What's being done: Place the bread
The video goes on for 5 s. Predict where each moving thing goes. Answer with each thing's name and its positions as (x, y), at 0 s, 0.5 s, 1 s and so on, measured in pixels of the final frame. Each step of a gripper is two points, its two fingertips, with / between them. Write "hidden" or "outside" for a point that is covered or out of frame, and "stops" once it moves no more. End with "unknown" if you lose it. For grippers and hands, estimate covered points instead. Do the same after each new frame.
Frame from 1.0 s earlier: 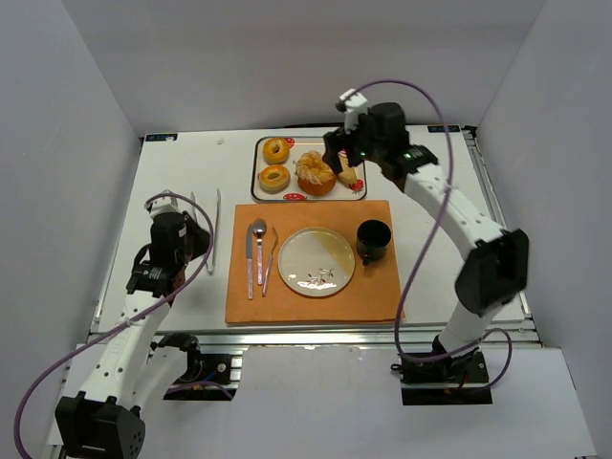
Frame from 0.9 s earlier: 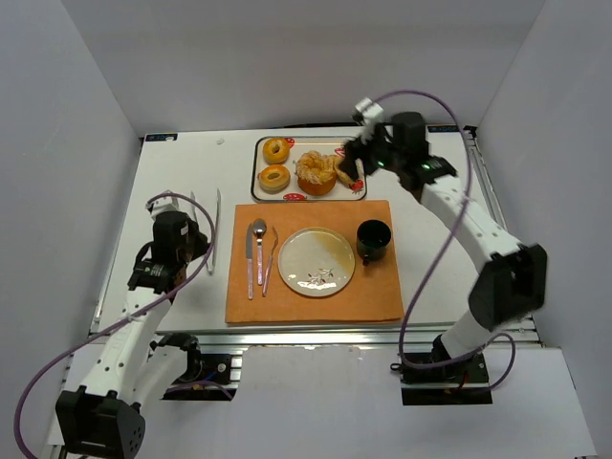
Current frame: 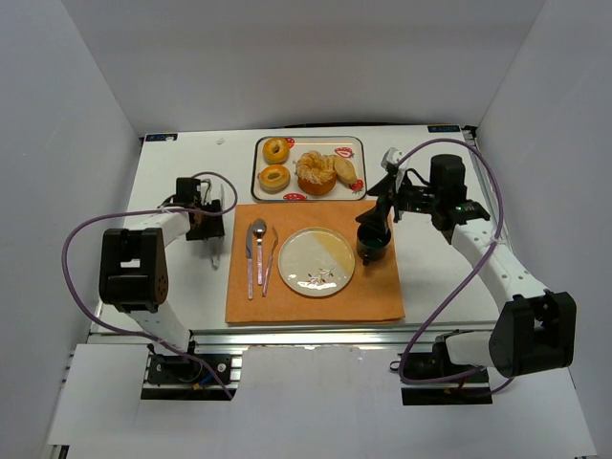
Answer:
oblong bread roll: (345, 171) (345, 171) (345, 171) (345, 171) (345, 171) (345, 171) (345, 171) (344, 170) (344, 169) (345, 165) (365, 150)
metal tongs: (213, 226) (219, 210) (300, 183) (330, 189) (338, 196) (338, 197) (338, 198) (339, 192) (338, 195) (338, 195) (345, 190)
robot's left gripper: (204, 237)/(221, 235) (216, 231)/(217, 230) (299, 192)/(305, 185) (333, 204)/(340, 196) (337, 207)/(342, 197) (338, 206)/(343, 195) (339, 208)/(344, 197) (341, 203)/(345, 192) (341, 203)/(344, 195) (346, 195)/(348, 190) (327, 214)/(331, 211)
robot's right gripper: (355, 217)/(366, 193) (364, 212)/(377, 189) (373, 206)/(387, 184) (388, 198)/(405, 177) stops

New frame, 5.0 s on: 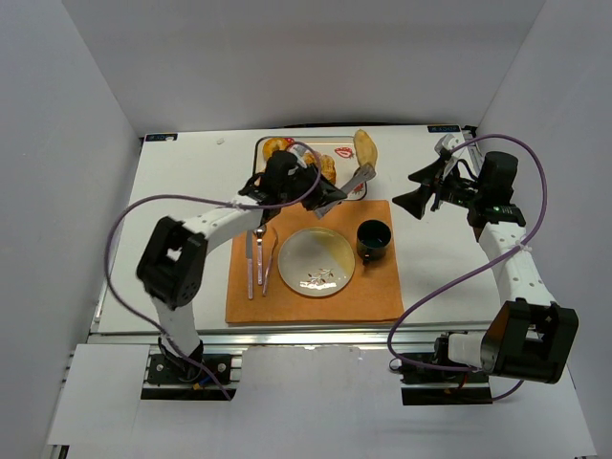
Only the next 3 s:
oblong bread roll: (365, 150) (331, 204) (324, 227) (318, 241) (318, 248) stops
metal tongs: (345, 190) (300, 256) (295, 272) (287, 282) (263, 274) (232, 242) (198, 217)
robot's left gripper: (342, 200)/(345, 197) (293, 269)/(296, 267) (285, 290)/(295, 284) (277, 296)/(288, 290) (266, 287)/(269, 286) (218, 232)/(222, 230) (199, 239)/(202, 239)
robot's right gripper: (392, 198)/(408, 177) (393, 200)/(407, 178) (392, 202)/(407, 181) (393, 202)/(407, 181) (392, 203)/(406, 181) (390, 203)/(403, 181) (378, 216)/(391, 191)

